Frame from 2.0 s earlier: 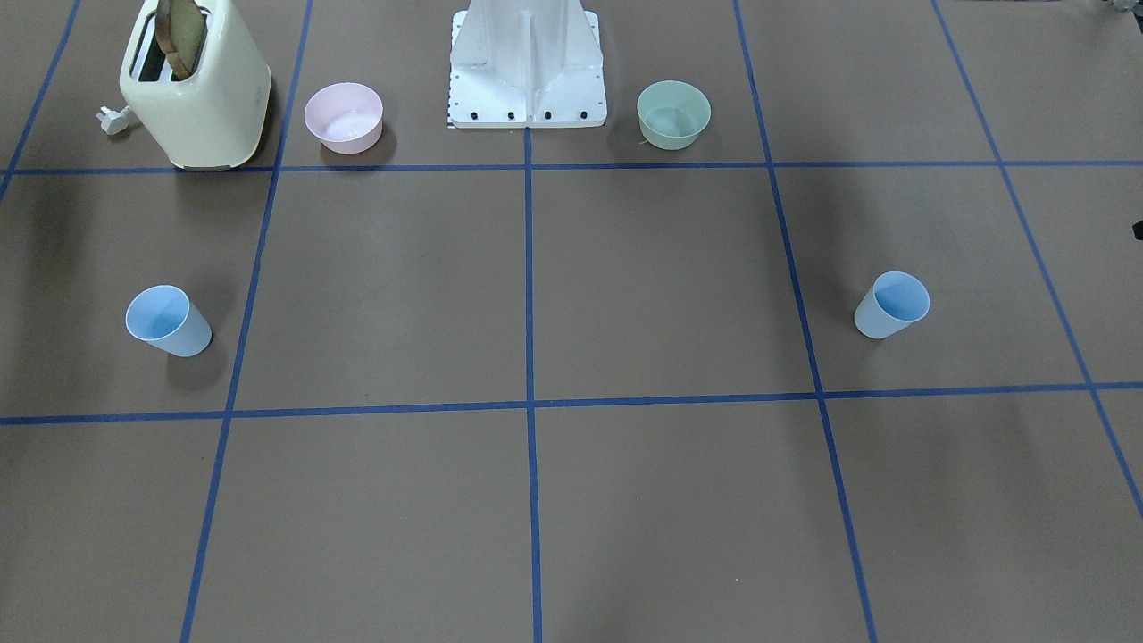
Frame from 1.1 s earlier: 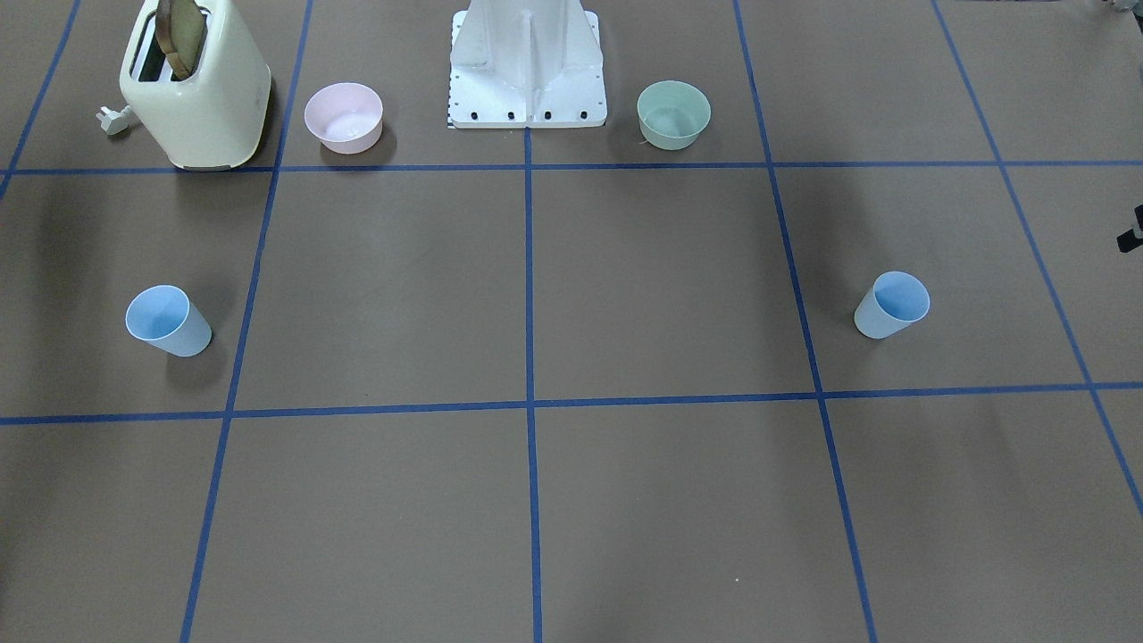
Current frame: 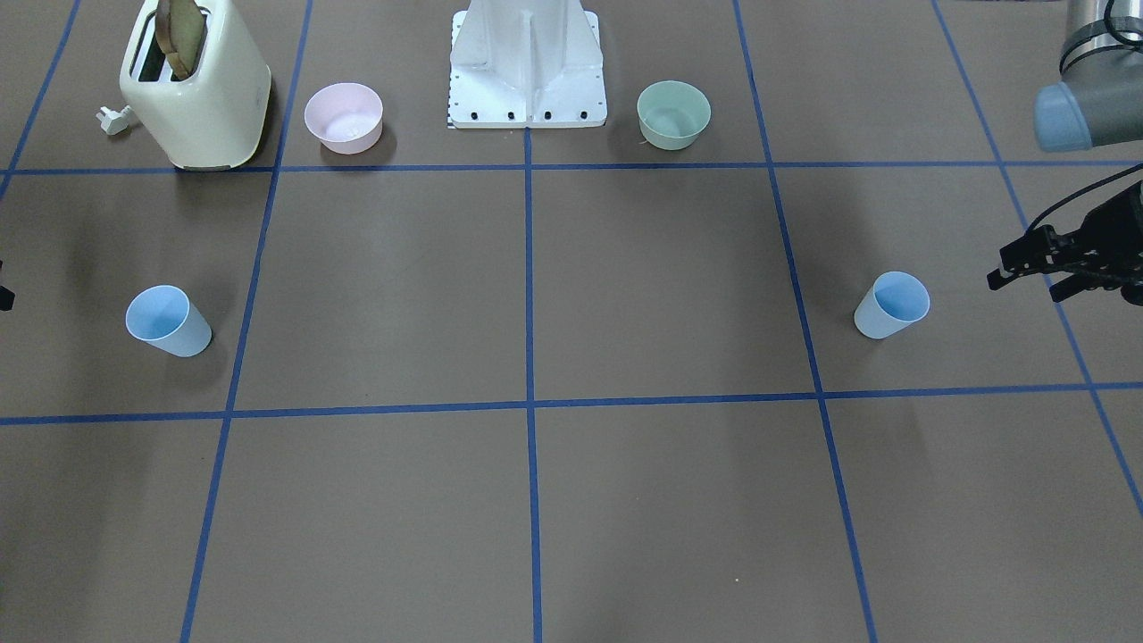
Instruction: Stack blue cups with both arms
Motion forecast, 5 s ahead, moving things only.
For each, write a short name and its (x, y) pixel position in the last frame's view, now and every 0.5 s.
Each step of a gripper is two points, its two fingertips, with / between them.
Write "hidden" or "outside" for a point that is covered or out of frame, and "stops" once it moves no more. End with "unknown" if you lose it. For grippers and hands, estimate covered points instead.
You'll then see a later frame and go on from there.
light blue cup: (891, 305) (891, 305) (891, 305) (891, 305) (891, 305) (883, 304) (875, 302) (815, 305) (716, 301) (604, 291) (532, 286)
robot's left gripper: (1049, 296)/(989, 284) (1008, 295)/(952, 284) (971, 293)/(920, 283) (952, 295)/(905, 286) (935, 302)/(900, 295) (925, 304)/(902, 300) (906, 302)/(904, 301) (855, 306)/(852, 306) (726, 292)/(723, 292) (606, 274)/(604, 274) (557, 277)/(555, 277)
robot's right gripper: (25, 303)/outside (54, 291)/outside (74, 287)/(2, 302) (79, 286)/(8, 302) (79, 287)/(8, 302) (80, 287)/(9, 302) (80, 287)/(9, 302) (84, 286)/(13, 302) (111, 292)/(42, 309) (142, 299)/(76, 317) (156, 306)/(100, 321)

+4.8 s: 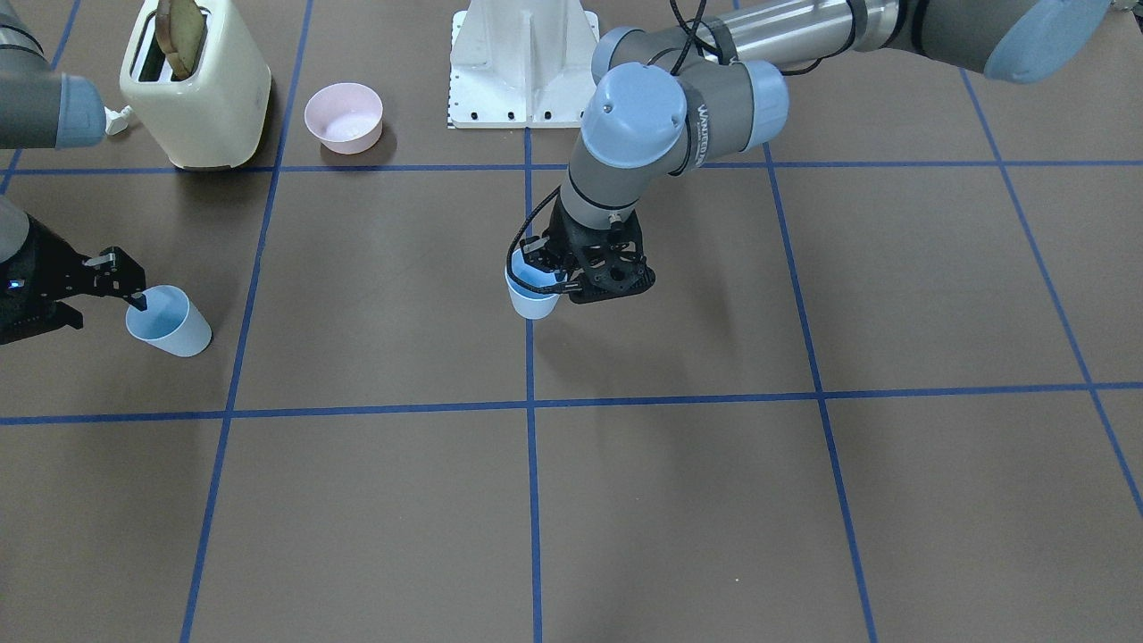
light blue cup: (168, 320) (168, 320) (168, 320) (168, 320) (186, 319) (207, 319) (227, 318) (330, 293) (427, 278) (506, 275) (516, 274)
robot's left gripper: (565, 274)/(563, 274) (559, 284)/(556, 284) (559, 290)/(557, 290) (559, 293)/(555, 293) (564, 291)/(548, 293) (587, 286)/(555, 288) (685, 302)/(653, 302) (799, 329)/(764, 324) (875, 338)/(840, 329) (900, 336)/(863, 326) (902, 337)/(865, 326)
robot's right gripper: (154, 304)/(96, 321) (159, 307)/(106, 322) (166, 307)/(119, 321) (174, 310)/(133, 322) (170, 313)/(141, 321) (153, 316)/(151, 317) (185, 323)/(182, 323) (310, 295)/(308, 295) (414, 266)/(412, 266) (482, 273)/(480, 273) (506, 290)/(504, 290)

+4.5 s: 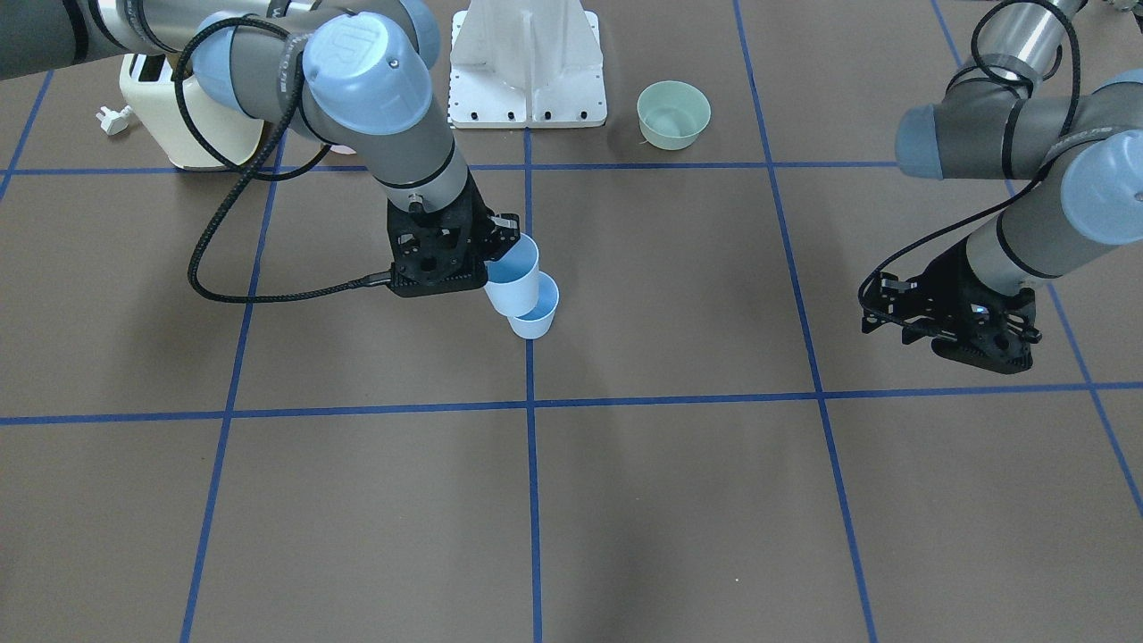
light blue cup: (511, 275) (516, 274) (522, 274) (527, 273) (527, 273) (527, 276) (528, 289) stops
robot's left gripper: (900, 336)/(863, 326) (902, 337)/(865, 326) (902, 337)/(865, 326) (902, 337)/(865, 326) (902, 337)/(865, 326) (902, 337)/(865, 326) (902, 337)/(865, 326) (904, 338)/(867, 327) (940, 345)/(901, 334) (1018, 349)/(972, 334) outside/(1111, 290)
robot's right gripper: (484, 275)/(482, 275) (506, 290)/(504, 290) (506, 279)/(504, 279) (504, 274)/(502, 274) (503, 273)/(502, 273) (502, 274)/(501, 274) (512, 275)/(487, 279) (504, 279)/(434, 290) (310, 335)/(231, 346) (139, 371)/(51, 374) (29, 374)/outside

